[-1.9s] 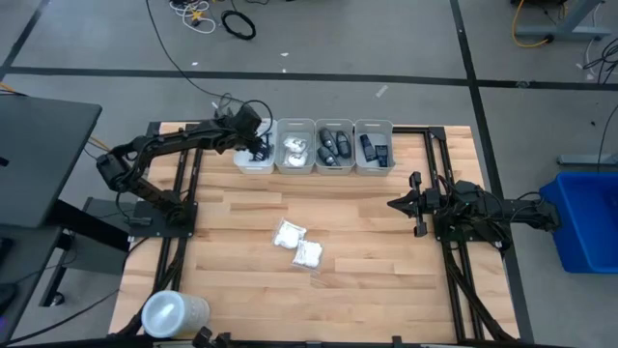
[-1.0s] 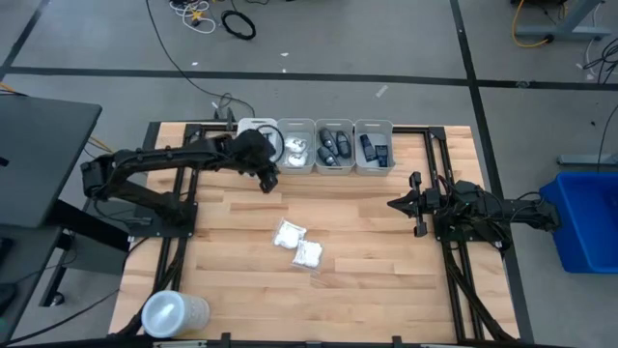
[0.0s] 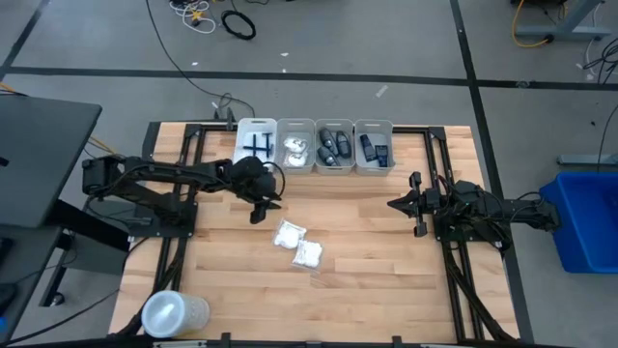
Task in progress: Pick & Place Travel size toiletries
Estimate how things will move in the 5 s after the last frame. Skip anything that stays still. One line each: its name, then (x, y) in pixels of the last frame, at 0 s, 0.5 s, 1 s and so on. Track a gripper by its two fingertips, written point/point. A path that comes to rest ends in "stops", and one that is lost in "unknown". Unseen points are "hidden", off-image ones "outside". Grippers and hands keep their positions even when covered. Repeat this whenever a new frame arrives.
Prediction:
clear bag of white cotton swabs: (289, 235) (289, 235) (289, 235) (289, 235) (289, 235) (289, 235) (289, 235) (289, 234) (288, 231) (286, 223) (285, 215)
robot's left gripper: (282, 200)/(282, 208) (285, 215)/(283, 222) (287, 219)/(285, 225) (285, 211)/(284, 220) (284, 218)/(281, 227) (282, 221)/(281, 226) (282, 223)/(281, 224) (282, 223)/(282, 223) (285, 221)/(285, 221) (283, 215)/(283, 216) (279, 207)/(279, 208)

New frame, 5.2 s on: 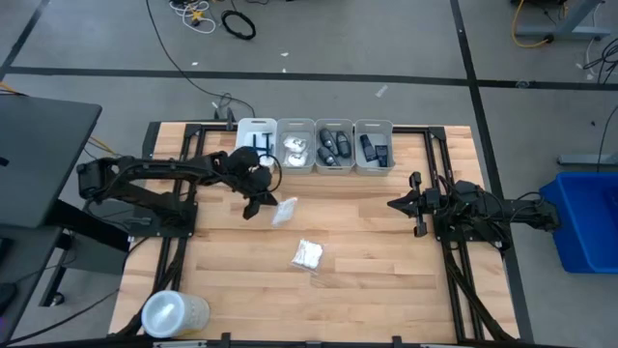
clear bag of white cotton swabs: (284, 212) (290, 186) (289, 159) (269, 134) (256, 124) (257, 124) (263, 124) (274, 123) (281, 127) (287, 133) (289, 134)
robot's left gripper: (278, 204)/(278, 204) (281, 182)/(281, 183) (280, 154)/(280, 155) (263, 129)/(263, 129) (251, 121)/(251, 121) (248, 120)/(248, 121) (253, 122)/(253, 122) (267, 121)/(268, 121) (274, 114)/(274, 114) (285, 127)/(285, 127) (286, 128)/(286, 129)

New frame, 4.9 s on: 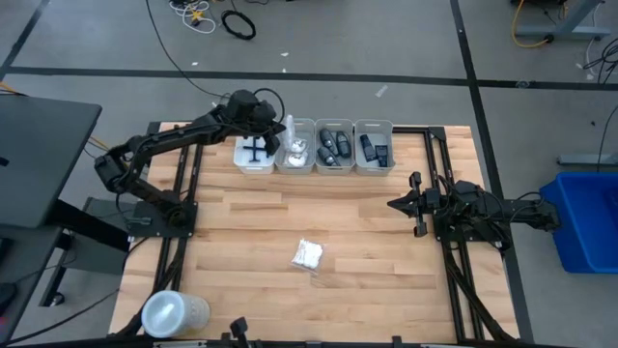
clear bag of white cotton swabs: (289, 133) (291, 142) (295, 151) stops
robot's left gripper: (286, 128)/(286, 129) (285, 127)/(287, 131) (283, 125)/(288, 135) (295, 142)/(296, 151) (306, 173)/(306, 183) (309, 200)/(308, 210) (306, 215)/(304, 225) (303, 224)/(301, 233) (301, 225)/(298, 235) (302, 226)/(299, 234) (304, 233)/(301, 241)

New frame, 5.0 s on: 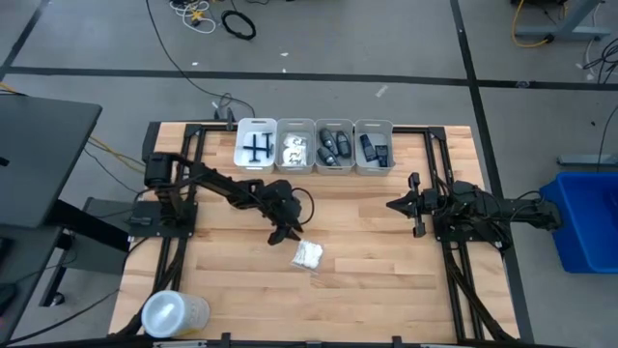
clear bag of white cotton swabs: (308, 255) (308, 256) (308, 257) (308, 257) (308, 257) (310, 253) (313, 242) (317, 229) (318, 213) (315, 191) (305, 160)
robot's left gripper: (304, 233)/(301, 241) (303, 235)/(301, 242) (303, 240)/(300, 246) (302, 241)/(301, 243) (302, 242)/(302, 242) (302, 241)/(302, 241) (307, 235)/(307, 235) (309, 225)/(309, 225) (313, 210)/(313, 210) (313, 185)/(313, 185) (302, 147)/(302, 147)

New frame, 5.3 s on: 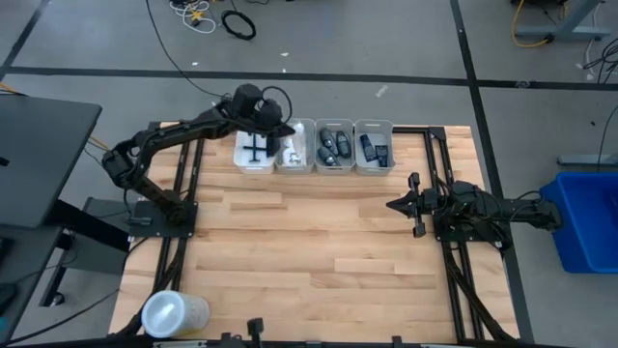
clear bag of white cotton swabs: (299, 142) (293, 127) (296, 131) (301, 139) (300, 142) (297, 143) stops
robot's left gripper: (295, 132)/(295, 132) (288, 119)/(288, 119) (292, 123)/(292, 123) (300, 132)/(300, 132) (298, 132)/(298, 132) (293, 130)/(296, 136) (293, 128)/(297, 138) (298, 131)/(300, 139) (311, 159)/(312, 165) (300, 188)/(300, 189) (276, 200)/(276, 200)

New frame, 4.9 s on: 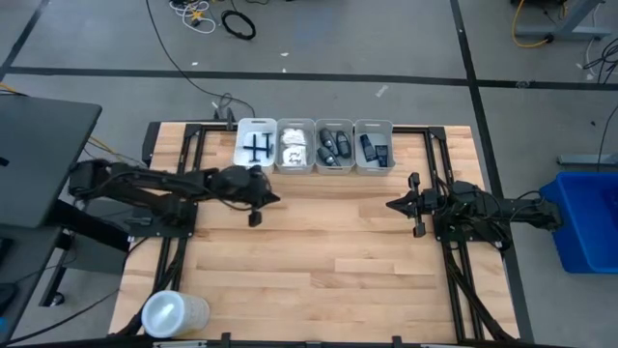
robot's left gripper: (281, 199)/(281, 200) (259, 206)/(259, 206) (252, 215)/(252, 215) (246, 211)/(246, 211) stops

